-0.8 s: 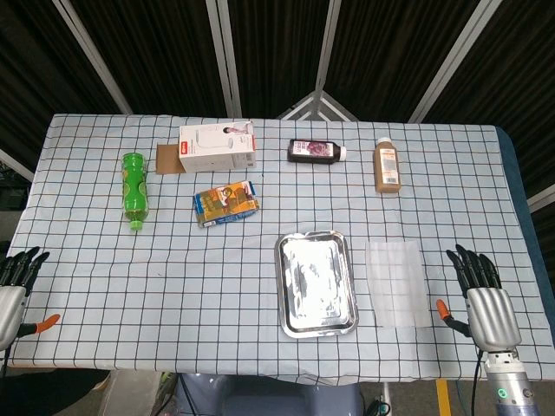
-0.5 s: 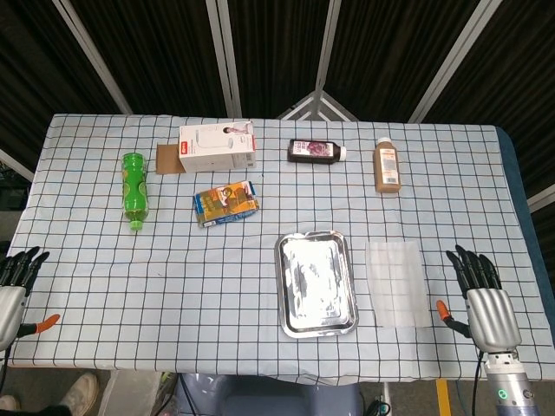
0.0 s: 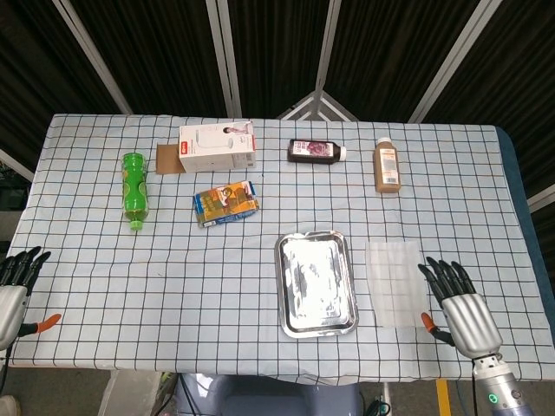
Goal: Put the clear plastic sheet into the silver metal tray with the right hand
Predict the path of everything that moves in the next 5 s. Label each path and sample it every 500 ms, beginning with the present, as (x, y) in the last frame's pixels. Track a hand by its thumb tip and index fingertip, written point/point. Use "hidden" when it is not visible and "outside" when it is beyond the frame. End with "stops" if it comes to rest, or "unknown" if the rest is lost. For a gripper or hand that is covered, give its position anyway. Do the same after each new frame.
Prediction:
clear plastic sheet: (397, 284) (397, 284) (397, 284) (397, 284) (397, 284) (397, 284) (395, 282) (393, 276) (390, 270) (360, 272) (325, 283)
right robot hand: (423, 314)/(419, 265) (414, 322)/(405, 275) (415, 326)/(409, 280) (423, 330)/(419, 285) (427, 330)/(424, 285) (427, 329)/(425, 282) (422, 326)/(420, 292) (413, 318)/(414, 309) (403, 307)/(404, 303) (374, 304)/(375, 299) (349, 312)/(349, 307)

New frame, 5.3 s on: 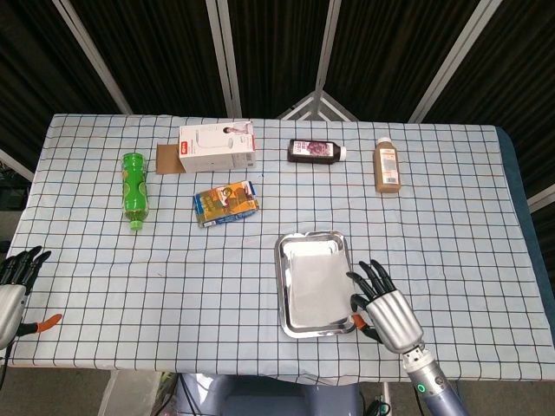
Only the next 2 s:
right robot hand: (355, 315)/(355, 310) (356, 315)/(356, 311) (352, 313)/(352, 309) (350, 312)/(350, 308) (351, 311)/(341, 289)

